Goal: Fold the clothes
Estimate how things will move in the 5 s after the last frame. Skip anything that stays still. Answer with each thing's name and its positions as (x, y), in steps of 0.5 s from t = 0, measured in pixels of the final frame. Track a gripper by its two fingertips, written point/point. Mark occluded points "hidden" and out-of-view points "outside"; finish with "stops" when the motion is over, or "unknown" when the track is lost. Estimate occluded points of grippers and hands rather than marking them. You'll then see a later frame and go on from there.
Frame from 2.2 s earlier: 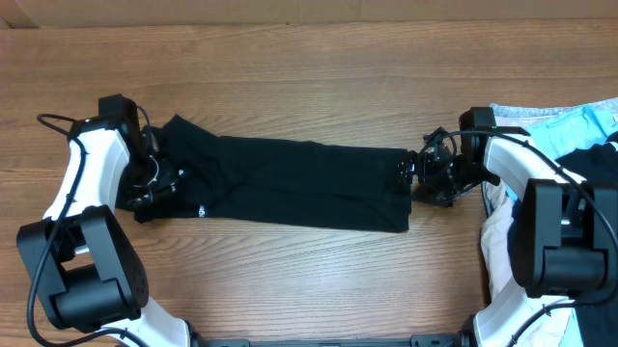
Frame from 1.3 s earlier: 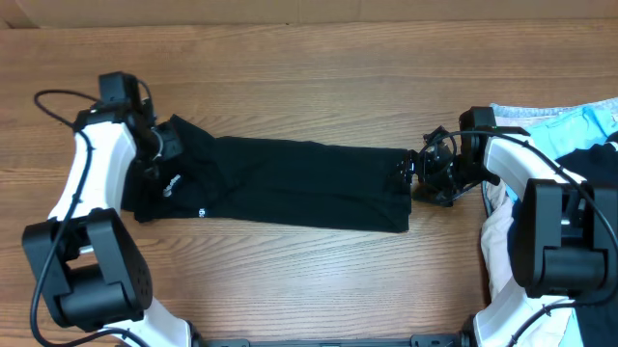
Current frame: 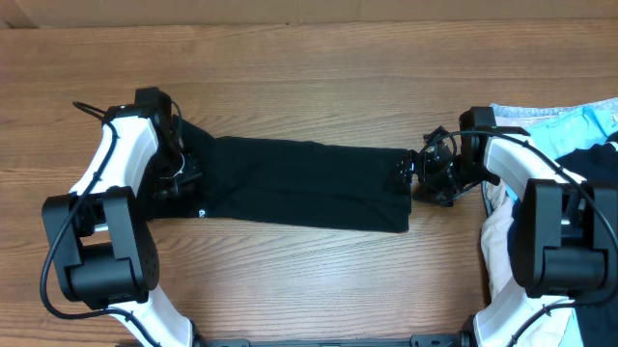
robot's left gripper: (191, 192)/(191, 191) (186, 203)/(187, 203) (176, 209)/(191, 203) (162, 176)/(163, 175) (179, 217)/(179, 217) (130, 150)/(164, 131) (155, 166)/(180, 155) (173, 182)/(174, 182) (143, 164)/(182, 145) (168, 134)/(173, 133) (130, 166)/(144, 158)

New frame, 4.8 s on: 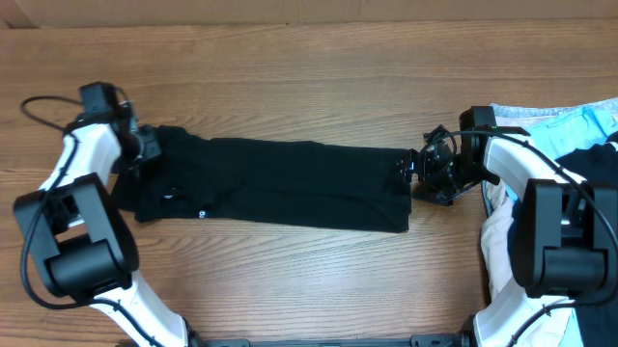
black garment with white logo: (259, 180) (259, 180) (265, 183) (283, 183) (290, 180) (271, 180) stops
robot's left gripper: (144, 158)/(155, 153) (123, 138)/(141, 126) (143, 124)/(158, 114) (111, 118)/(133, 109) (111, 123)/(134, 114) stops
robot's right gripper: (387, 181)/(414, 196) (387, 183)/(415, 201) (377, 204)/(380, 206) (425, 196)/(426, 197) (401, 179)/(402, 180) (340, 179)/(345, 180) (324, 170)/(331, 171) (306, 174)/(334, 178) (353, 161)/(354, 161) (296, 204)/(296, 204) (324, 181)/(326, 182)

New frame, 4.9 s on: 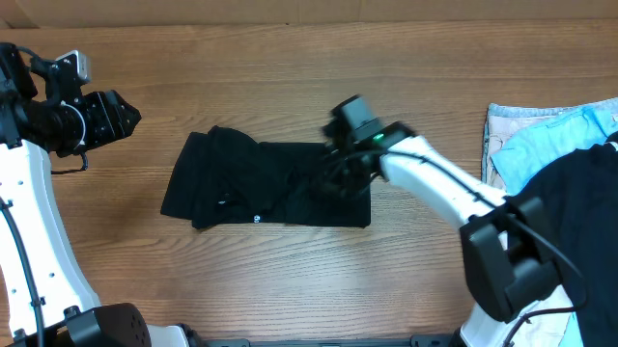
black garment with white logo: (267, 180) (267, 180) (267, 180) (267, 180) (267, 180) (267, 180) (267, 180) (279, 181) (282, 184) (276, 186) (287, 185)
robot's left gripper: (110, 126)/(138, 115) (110, 126)/(138, 114) (109, 125)/(138, 113) (108, 124)/(138, 111) (108, 127)/(138, 115) (115, 139)/(159, 122) (167, 185)/(202, 170) (200, 175)/(227, 166) (229, 187)/(230, 187) (205, 141)/(206, 141) (280, 157)/(282, 157)
robot's right gripper: (310, 186)/(312, 187) (327, 172)/(330, 173) (286, 159)/(286, 159) (354, 173)/(354, 173) (280, 183)/(280, 183) (338, 153)/(345, 155) (369, 151)/(405, 164) (369, 153)/(405, 165) (370, 155)/(406, 167) (372, 155)/(408, 168) (400, 148)/(434, 167)

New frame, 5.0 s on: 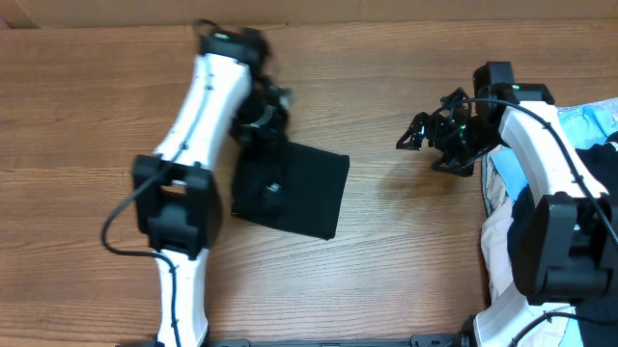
black garment with white logo: (287, 185) (296, 191) (296, 191) (296, 191) (296, 191) (297, 190) (302, 170) (305, 158) (305, 158) (308, 157) (311, 155)
robot's left gripper: (275, 154)/(277, 154) (273, 170)/(318, 184) (248, 131)/(264, 131) (279, 174)/(279, 174) (278, 166)/(279, 166) (266, 212)/(267, 212) (273, 144)/(276, 143) (240, 128)/(280, 124) (236, 167)/(271, 152) (269, 174)/(295, 151) (296, 162)/(306, 156)
robot's right gripper: (398, 148)/(433, 167) (402, 150)/(436, 169) (357, 180)/(367, 180) (343, 213)/(350, 211) (354, 202)/(358, 201) (370, 172)/(378, 172) (365, 159)/(377, 159) (346, 133)/(351, 133) (329, 159)/(333, 161) (330, 163)/(332, 164) (330, 171)/(330, 171)

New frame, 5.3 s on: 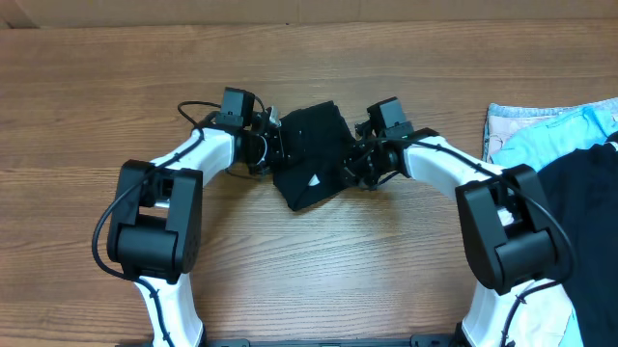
black garment with white logo: (312, 153) (219, 85) (160, 85) (149, 89) (137, 93) stops
robot's left gripper: (296, 160)/(300, 158) (205, 81)/(208, 78) (139, 85)/(143, 77) (114, 114)/(121, 76) (99, 102)/(136, 77) (117, 96)/(180, 107) (118, 94)/(181, 106) (127, 92)/(185, 101) (140, 95)/(190, 99) (149, 102)/(195, 103) (151, 104)/(197, 104)
robot's right gripper: (328, 175)/(328, 176) (340, 157)/(340, 157) (359, 184)/(359, 184) (361, 186)/(361, 186) (359, 177)/(364, 177) (407, 138)/(460, 127) (406, 139)/(459, 130) (421, 154)/(479, 134) (452, 192)/(507, 183) (440, 203)/(492, 193) (435, 202)/(486, 192)

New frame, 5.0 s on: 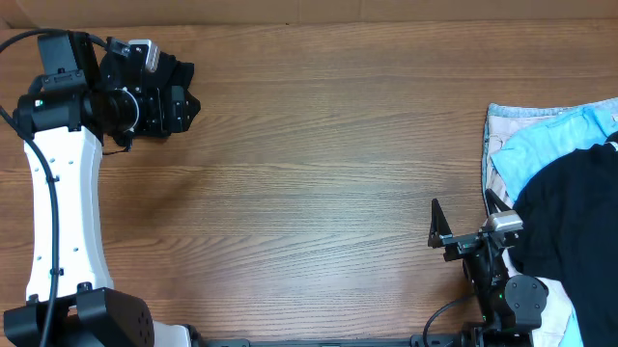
robot's left gripper: (151, 104)/(197, 104) (151, 104)/(197, 104) (173, 121)/(223, 132) (151, 103)/(214, 119) (145, 163)/(209, 175) (152, 197)/(210, 200) (165, 204)/(217, 205) stops

